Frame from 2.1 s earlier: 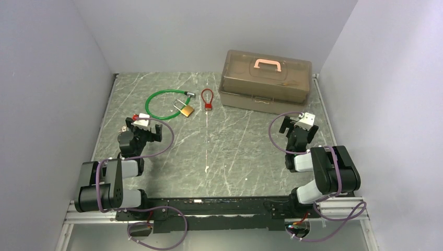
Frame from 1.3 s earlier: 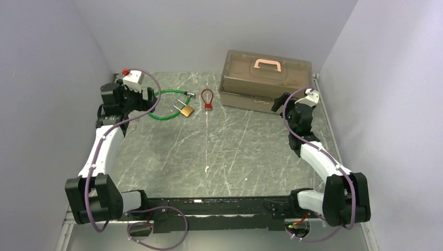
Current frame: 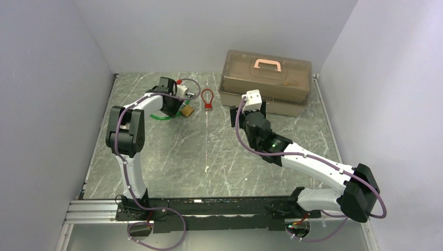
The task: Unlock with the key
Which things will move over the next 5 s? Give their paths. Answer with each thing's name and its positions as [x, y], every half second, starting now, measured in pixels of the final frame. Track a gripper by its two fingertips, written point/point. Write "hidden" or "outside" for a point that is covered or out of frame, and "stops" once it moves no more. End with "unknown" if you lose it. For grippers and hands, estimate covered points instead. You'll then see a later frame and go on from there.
green cable lock: [169, 105] [178, 114] [188, 123] [194, 129] [200, 134] stops
brass padlock: [184, 108] [195, 117] [207, 126] [214, 134] [219, 141] stops
robot's left gripper: [169, 113]/[174, 116] [177, 117]/[178, 118] [192, 133]/[192, 133] [202, 145]/[206, 156] [193, 94]/[204, 105] [192, 97]/[205, 104] [195, 90]/[208, 98] [193, 92]/[206, 102] [193, 105]/[206, 114] [173, 102]/[186, 105] [154, 103]/[167, 104]
robot's right gripper: [234, 110]/[252, 106] [236, 108]/[253, 105] [241, 106]/[258, 103] [248, 103]/[265, 102] [253, 103]/[270, 103] [250, 105]/[264, 104] [244, 106]/[257, 105] [244, 105]/[256, 104] [243, 106]/[253, 105] [208, 110]/[222, 104] [201, 104]/[213, 99]

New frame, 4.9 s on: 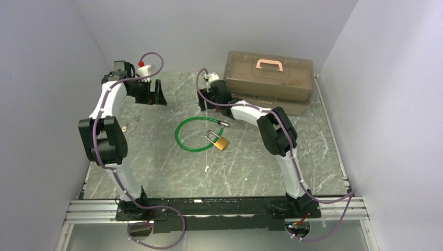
green cable lock: [200, 134] [200, 134] [200, 134] [202, 144] [204, 154] [204, 157] [207, 157] [212, 155] [218, 150] stops
brass padlock: [219, 141] [219, 141] [219, 141] [223, 149] [226, 156] [227, 158] [232, 159] [239, 160] [243, 161] stops
red cable padlock: [213, 103] [211, 103] [209, 104] [212, 118] [216, 128] stops
small shiny silver keys: [124, 129] [124, 129] [124, 129] [124, 129] [124, 129] [124, 129] hidden hidden hidden [136, 118] [136, 118]
dull grey keys on ring: [134, 127] [134, 127] [134, 127] [134, 127] [134, 127] [134, 127] hidden hidden [152, 140] hidden [176, 149]
robot's left gripper: [154, 103]/[167, 104] [154, 104]/[168, 105] [149, 103]/[164, 105] [138, 106]/[154, 110] [106, 125]/[124, 126] [111, 129]/[128, 130] [121, 128]/[135, 129] [134, 131]/[136, 132] [156, 142]/[157, 143] [171, 154]/[179, 165] [140, 102]/[155, 110]
robot's right gripper: [200, 104]/[212, 100] [200, 106]/[212, 101] [200, 107]/[210, 103] [203, 121]/[208, 119] [210, 133]/[219, 129] [189, 136]/[196, 131] [204, 155]/[206, 153] [230, 145]/[231, 145] [242, 139]/[243, 139] [244, 137]/[246, 137] [243, 134]/[245, 134]

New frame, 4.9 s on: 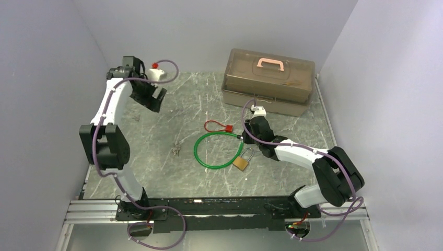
small shiny silver keys: [136, 118] [136, 118] [136, 118] hidden hidden [179, 154] [183, 164] stops
dull grey keys on ring: [176, 149] [176, 149] [176, 149] [176, 149] [176, 149] [176, 149] hidden hidden [190, 158] hidden hidden
robot's left gripper: [145, 103]/[159, 112] [131, 117]/[144, 120] [134, 117]/[144, 120] [141, 120]/[145, 121] [158, 133]/[161, 135] [178, 150]/[180, 152] [188, 161]/[191, 166] [181, 147]/[189, 158] [168, 126]/[179, 135] [146, 131]/[159, 135] [146, 137]/[159, 141]
robot's right gripper: [243, 134]/[245, 134] [240, 131]/[242, 131] [239, 129]/[241, 129] [238, 129]/[239, 128] [239, 127]/[240, 127] [242, 127]/[242, 127] [245, 128]/[245, 128] [235, 132]/[236, 132] [216, 129]/[221, 128] [186, 158]/[191, 152] [185, 157]/[189, 152]

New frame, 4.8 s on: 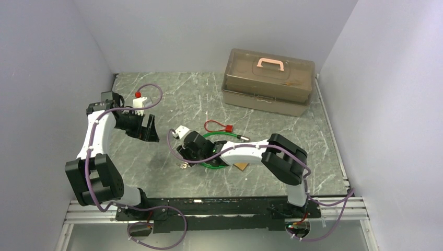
robot's left gripper: [145, 136]/[159, 140] [146, 136]/[159, 141] [145, 137]/[158, 141] [148, 134]/[161, 139] [166, 135]/[172, 140] [174, 139]/[177, 145] [176, 141]/[178, 144] [178, 144]/[178, 144] stops
robot's right gripper: [185, 159]/[189, 154] [187, 156]/[191, 152] [188, 156]/[189, 155] [187, 148]/[187, 148] [184, 139]/[184, 139] [183, 139]/[183, 139] [183, 137]/[184, 137] [183, 138]/[183, 138] [183, 140]/[189, 132] [188, 138]/[190, 129] [186, 150]/[186, 142]

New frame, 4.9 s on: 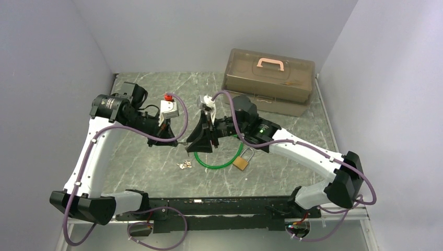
dull grey keys on ring: [185, 147] [185, 147] [186, 148] [186, 148] [184, 146] [189, 142] [212, 128] [243, 113] [266, 107] [275, 107] [280, 108]
robot's left gripper: [178, 145]/[178, 145] [179, 146]/[179, 146] [179, 147]/[179, 147] [178, 146]/[178, 146] [178, 146]/[178, 146] [178, 142]/[179, 148] [184, 125]/[189, 142] [218, 143]/[223, 156] [241, 151]/[245, 165] [245, 150]/[250, 163] [249, 159]/[251, 167]
robot's right gripper: [187, 149]/[186, 141] [183, 148]/[183, 142] [184, 142]/[185, 136] [183, 146]/[183, 141] [183, 145]/[183, 143] [184, 145]/[184, 144] [213, 121]/[213, 121] [250, 106]/[250, 106] [271, 105]/[271, 105] [280, 105]/[280, 105] [280, 105]/[281, 105]

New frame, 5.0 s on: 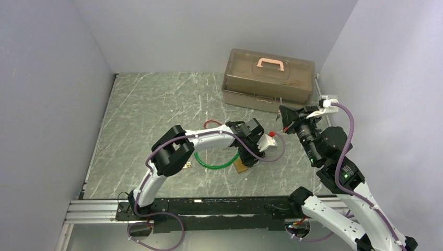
brass padlock: [244, 163] [243, 170] [239, 170] [223, 141] [218, 136] [218, 136] [218, 136] [218, 137] [217, 138] [215, 141] [217, 144]
dull grey keys on ring: [280, 108] [279, 105] [279, 102] [275, 103] [271, 104] stops
robot's left gripper: [249, 158]/[251, 167] [250, 166]/[251, 169] [243, 165]/[243, 165] [221, 136]/[221, 136] [208, 137]/[211, 139] [201, 124]/[200, 138] [214, 125]/[203, 133] [219, 131]/[208, 137] [216, 134]/[208, 137] [213, 143]/[210, 144] [215, 144]/[204, 154]
robot's right gripper: [280, 105]/[281, 105] [278, 105]/[278, 105] [279, 102]/[280, 102] [275, 102]/[275, 102] [272, 101]/[273, 101] stops

